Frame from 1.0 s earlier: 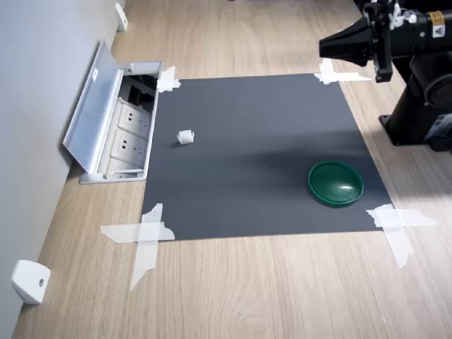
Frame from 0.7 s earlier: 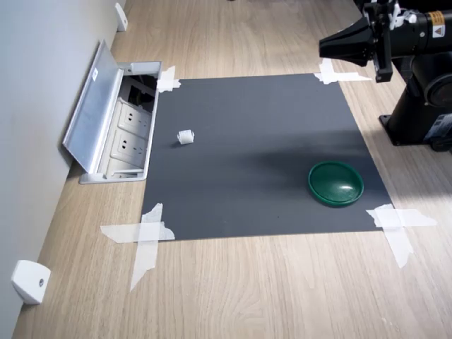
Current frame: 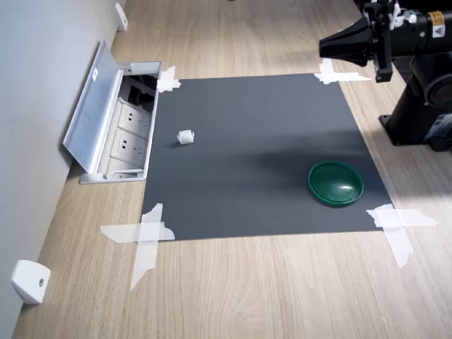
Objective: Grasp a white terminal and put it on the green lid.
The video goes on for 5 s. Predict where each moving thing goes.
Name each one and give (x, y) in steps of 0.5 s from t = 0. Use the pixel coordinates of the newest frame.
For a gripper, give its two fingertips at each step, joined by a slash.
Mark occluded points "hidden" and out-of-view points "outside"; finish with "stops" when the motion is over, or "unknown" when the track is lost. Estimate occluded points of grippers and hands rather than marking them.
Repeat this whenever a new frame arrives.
black robot gripper: (320, 50)/(319, 47) (320, 51)/(319, 47) (322, 37)/(321, 32) (292, 56)/(291, 51) (262, 75)/(260, 70) (239, 96)/(237, 87) (219, 118)/(216, 105) (198, 139)/(195, 122) (190, 143)/(187, 128) (191, 143)/(188, 136) (194, 134)/(191, 128)

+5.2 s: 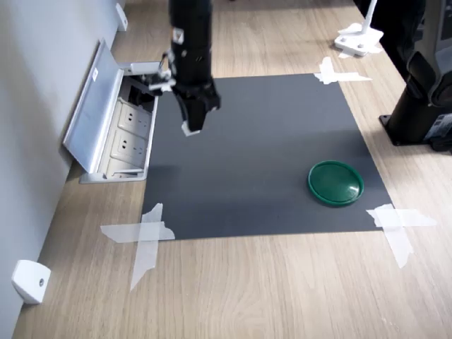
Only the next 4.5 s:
white terminal block: (191, 128) (273, 140) (313, 152) (324, 162) (335, 172) (339, 174) (344, 176) stops
black robot gripper: (196, 130)/(192, 125) (280, 142)/(273, 138) (320, 153)/(311, 149) (330, 164)/(321, 160) (340, 175)/(331, 172) (344, 177)/(326, 170) (347, 180)/(316, 167) (338, 133)/(317, 124) (329, 86)/(318, 80) (321, 49)/(319, 45)

